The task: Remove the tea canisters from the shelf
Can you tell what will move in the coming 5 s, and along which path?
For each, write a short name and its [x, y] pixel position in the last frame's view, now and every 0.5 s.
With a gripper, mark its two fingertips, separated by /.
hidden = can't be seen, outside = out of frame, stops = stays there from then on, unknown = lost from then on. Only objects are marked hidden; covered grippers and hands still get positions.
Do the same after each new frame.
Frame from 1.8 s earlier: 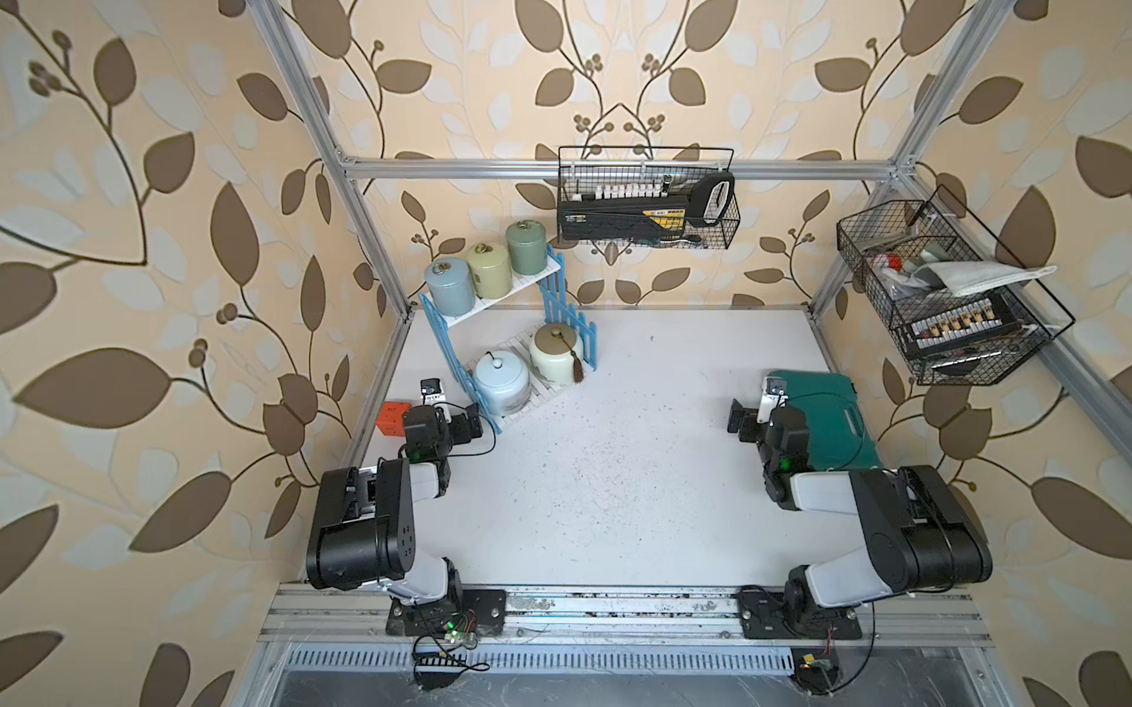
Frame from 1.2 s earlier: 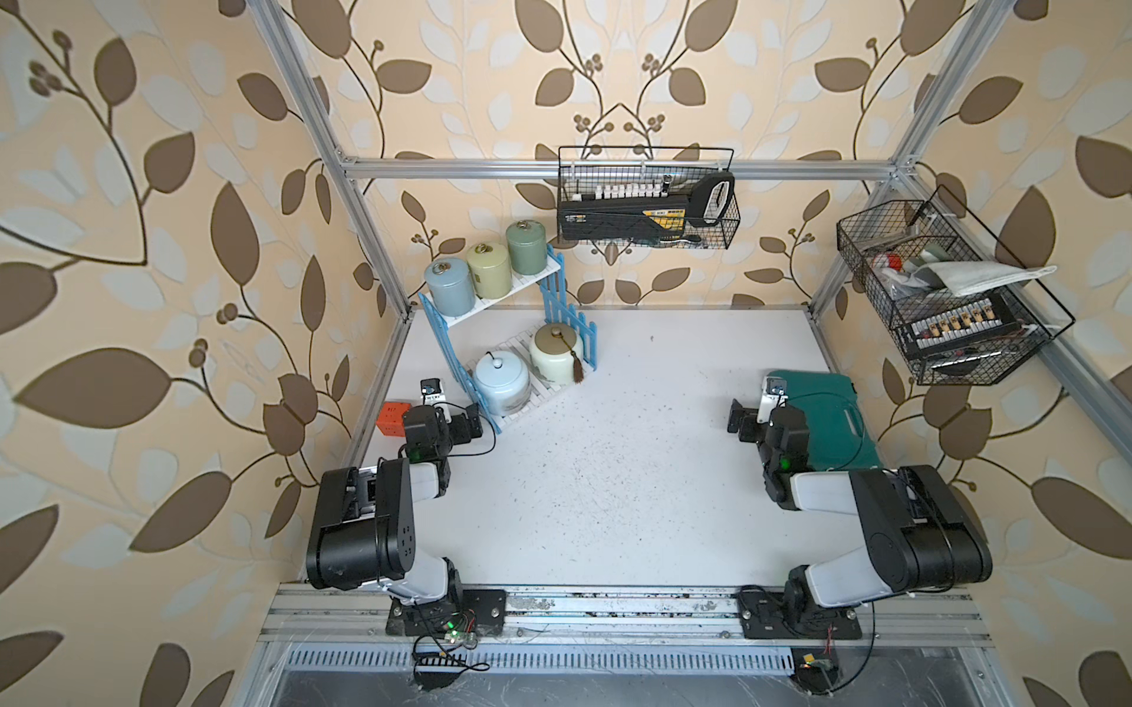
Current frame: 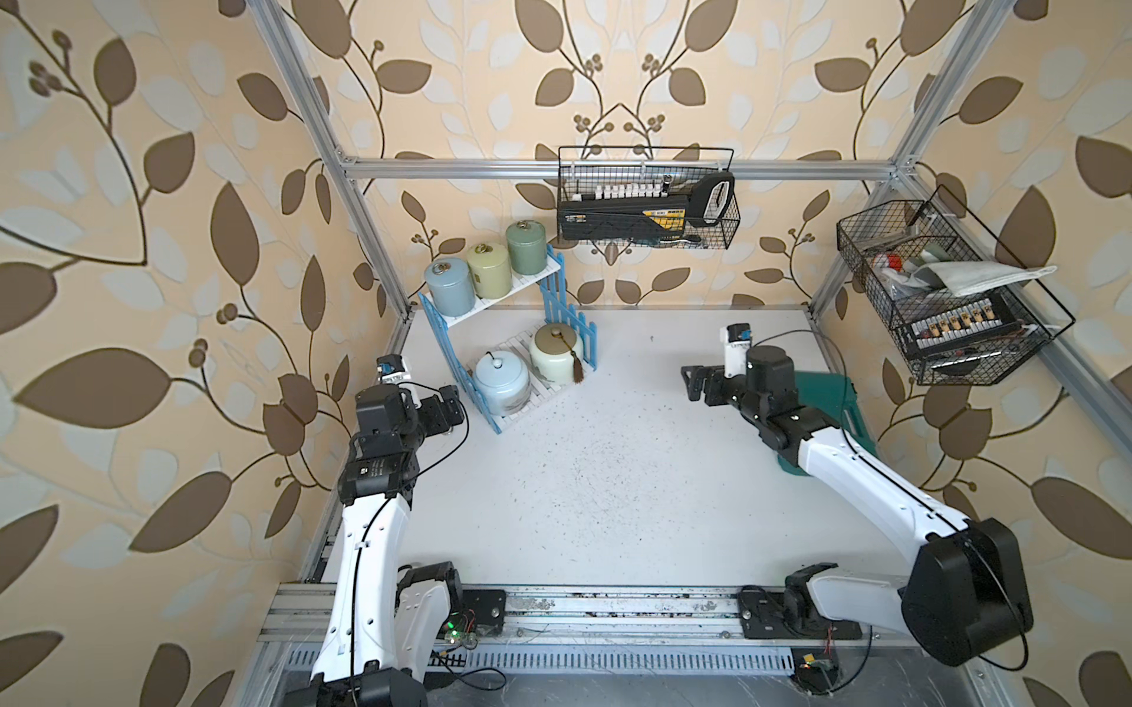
blue and white two-tier shelf: [511, 336] [511, 336] [511, 336] [511, 336] [515, 339] [525, 345] [539, 351] [570, 352] [602, 346] [616, 342] [624, 338]
small dark green tea canister: [527, 247] [527, 247] [527, 247] [527, 247] [532, 250] [545, 257] [565, 266] [603, 271] [643, 272] [659, 270] [669, 267]
small yellow-green tea canister: [490, 270] [490, 270] [490, 270] [490, 270] [494, 273] [504, 278] [523, 284] [558, 286] [594, 281] [609, 276] [619, 272]
small blue tea canister: [451, 285] [451, 285] [451, 285] [451, 285] [454, 287] [463, 291] [479, 295] [514, 294] [552, 282] [567, 275] [577, 270]
large pale blue lidded jar: [502, 380] [502, 380] [502, 380] [502, 380] [504, 382] [510, 388] [521, 395] [546, 395] [570, 386] [580, 380] [587, 375]
large cream jar with tassel: [557, 353] [557, 353] [557, 353] [557, 353] [560, 357] [569, 365] [584, 376] [610, 384] [637, 384] [647, 381] [653, 378]
robot's left gripper: [407, 404]/[455, 390] [415, 412]/[461, 399] [417, 409]/[463, 397] [418, 408]/[464, 397] [417, 409]/[462, 397] [418, 408]/[464, 397] [420, 407]/[466, 397] [423, 407]/[469, 399] [428, 407]/[473, 400] stops
robot's right gripper: [684, 369]/[725, 366] [608, 353]/[645, 336] [573, 333]/[604, 316] [581, 320]/[591, 315] [584, 324]/[587, 322] [596, 337]/[599, 335] [612, 349]/[616, 348] [641, 361]/[645, 360] [672, 366]/[677, 366] [682, 367]/[686, 367] [689, 363]/[693, 364]

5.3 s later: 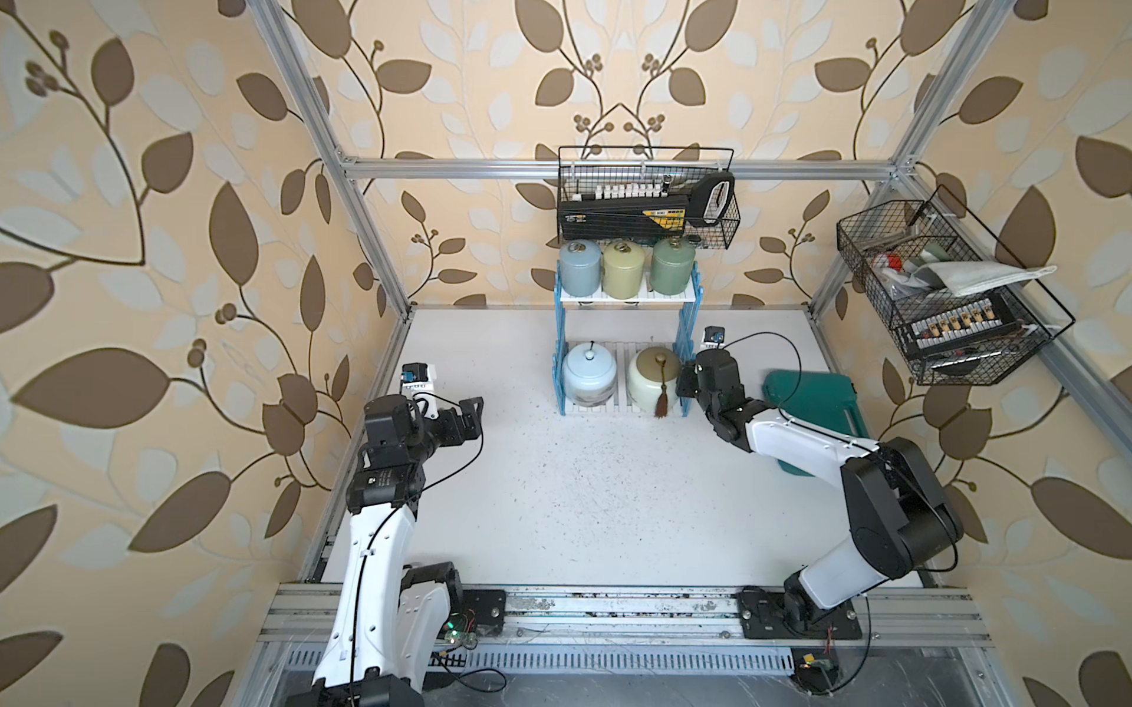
small dark green tea canister: [672, 265] [672, 265] [672, 265] [672, 265] [672, 265] [672, 265] [672, 265] [677, 265] [686, 265] [710, 279] [734, 358]
robot's left gripper: [437, 406]/[481, 401] [454, 401]/[496, 403] [466, 385]/[510, 398] [462, 376]/[507, 396] [456, 374]/[502, 393] [452, 373]/[500, 394] [456, 376]/[503, 399] [454, 377]/[501, 399] [457, 380]/[503, 402] [460, 385]/[504, 404] [462, 393]/[504, 405]
robot's right gripper: [691, 363]/[696, 363] [698, 344]/[733, 346] [691, 322]/[739, 315] [678, 287]/[726, 275] [656, 264]/[701, 253] [649, 260]/[693, 250] [654, 261]/[688, 253] [662, 262]/[697, 255] [667, 262]/[702, 255] [696, 270]/[735, 264] [716, 354]/[754, 350]

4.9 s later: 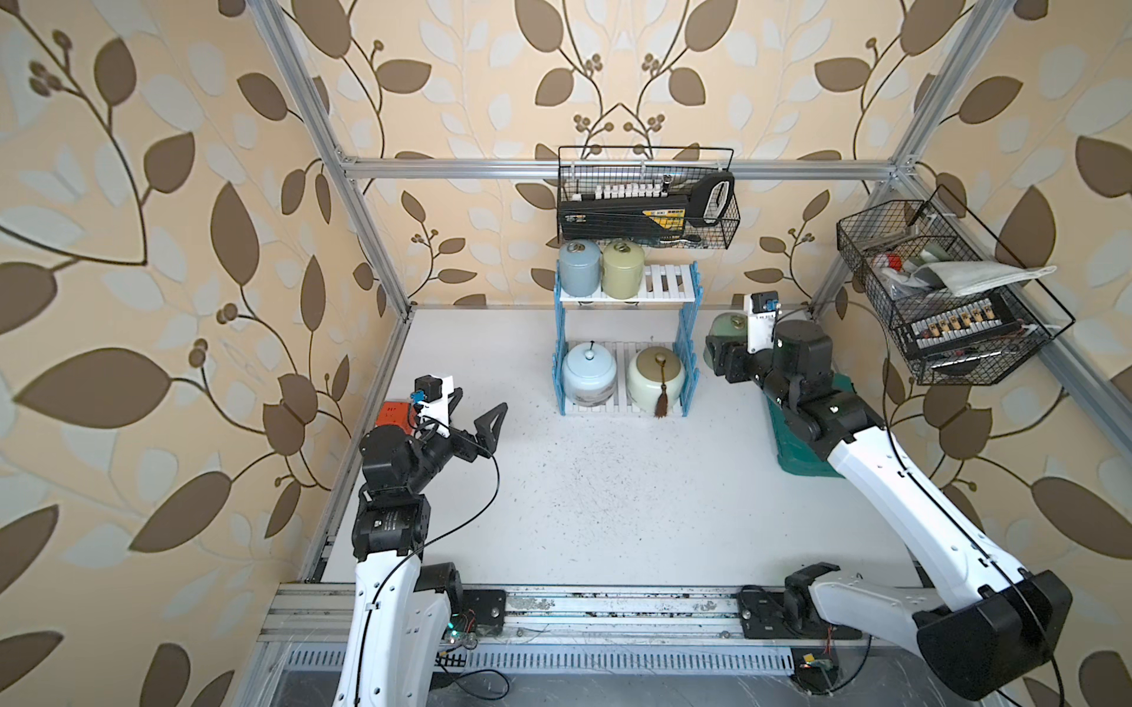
small dark green tea canister: [729, 343] [748, 406] [757, 443] [758, 453] [750, 459] [747, 462] [741, 468] stops
robot's right gripper: [712, 338]/[750, 332] [735, 405]/[773, 406] [742, 434]/[779, 439] [741, 443]/[777, 451] [735, 449]/[769, 460] [736, 450]/[770, 461] [733, 435]/[777, 448] [727, 396]/[774, 400] [683, 334]/[726, 324] [637, 279]/[674, 261] [606, 260]/[639, 240]

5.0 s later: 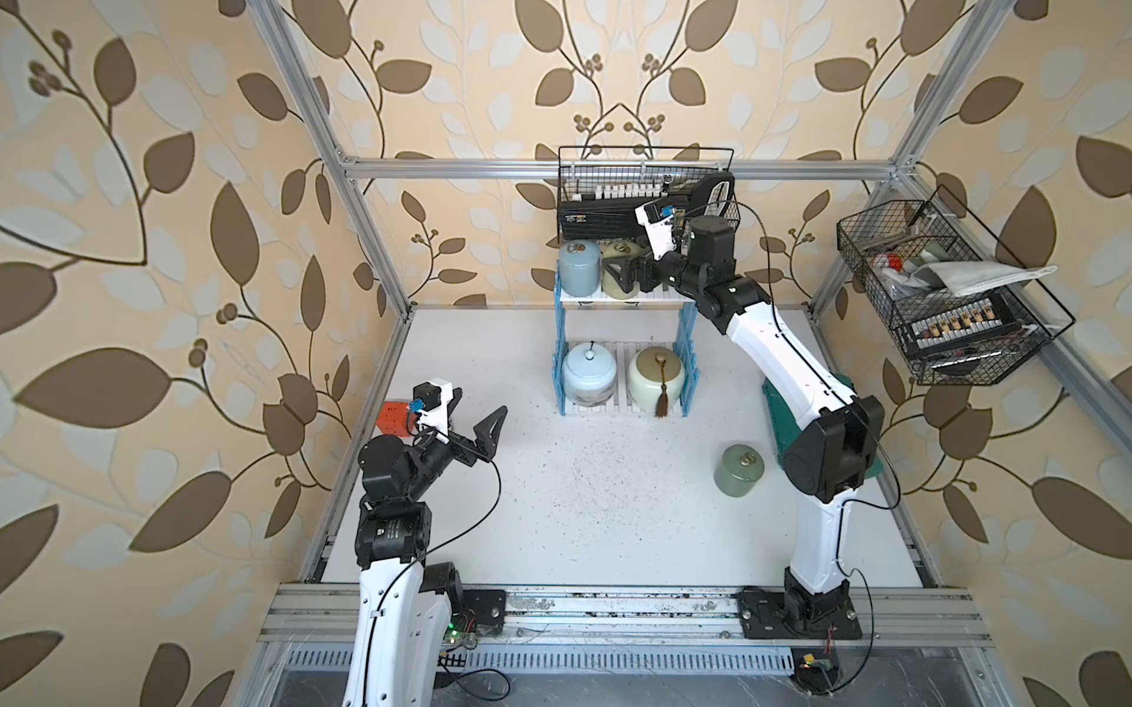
small yellow-green tea canister: [623, 270] [623, 270] [623, 270] [641, 301] [654, 350] [665, 401] [667, 432] [669, 447] [669, 452] [672, 460] [674, 462]
robot's left gripper: [462, 391]/[504, 408] [462, 391]/[504, 408] [462, 391]/[504, 408] [462, 379]/[506, 396] [459, 366]/[503, 379] [457, 359]/[502, 374] stops
robot's right gripper: [605, 260]/[638, 240] [602, 264]/[628, 248] [605, 264]/[630, 249] [627, 277]/[655, 260] [639, 335]/[668, 312] [642, 399]/[668, 376] [644, 433]/[671, 413] [647, 447]/[675, 430] [650, 449]/[679, 433] stops

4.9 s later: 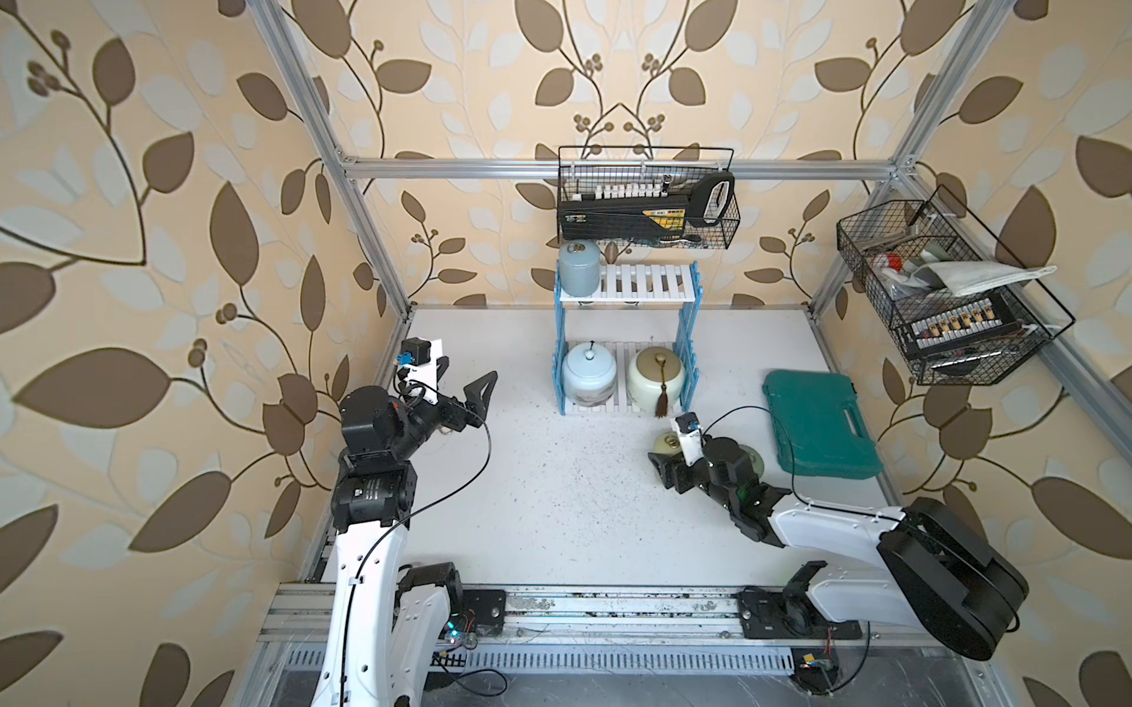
robot's left gripper: [449, 360]/[494, 374] [448, 360]/[494, 374] [451, 356]/[497, 373] [473, 328]/[516, 350] [501, 299]/[540, 323] [530, 275]/[567, 295] [553, 265]/[588, 284] [564, 254]/[598, 272] [573, 245]/[605, 262] stops
robot's right gripper: [652, 454]/[681, 439] [651, 455]/[687, 437] [652, 441]/[690, 421] [690, 415]/[735, 396] [717, 430]/[765, 410] [726, 433]/[776, 415] stops

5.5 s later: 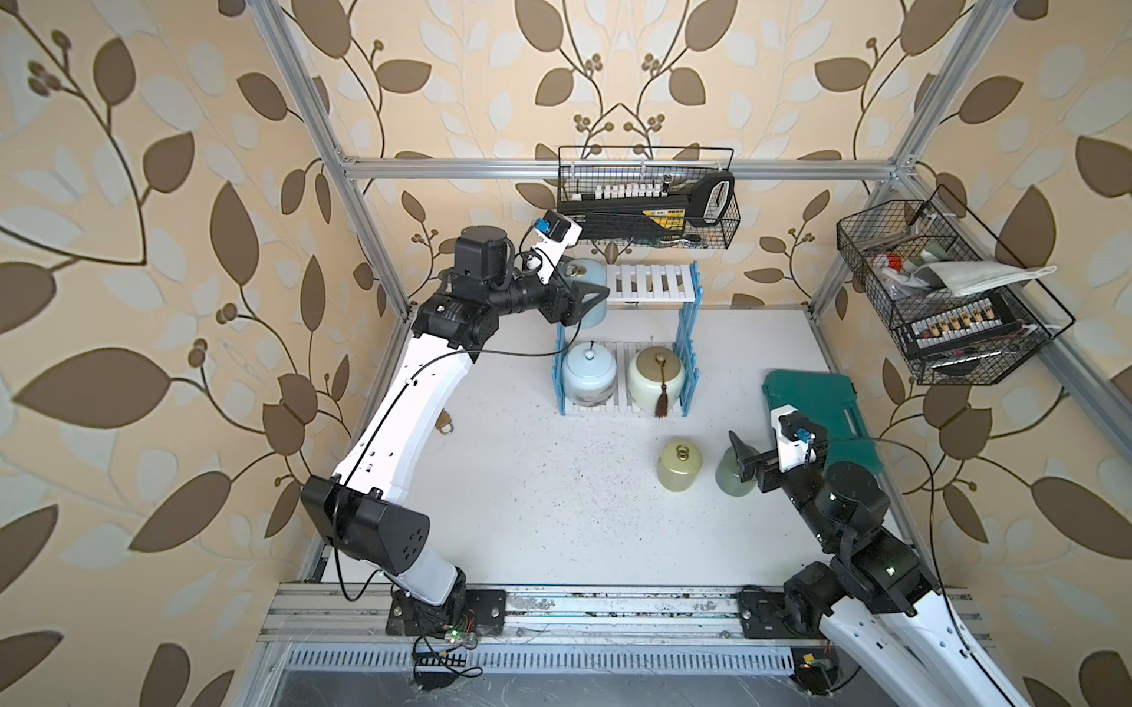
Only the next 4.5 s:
small blue tea canister: [585, 293] [594, 351] [599, 408] [610, 438] [612, 452] [616, 455] stops
robot's left gripper: [580, 265]/[607, 291] [595, 327]/[616, 356] [605, 382]/[621, 411] [618, 413]/[630, 446] [618, 430]/[630, 462] [621, 433]/[634, 465] [625, 432]/[638, 464] [625, 431]/[640, 471] [615, 435]/[630, 478] [570, 421]/[592, 462]

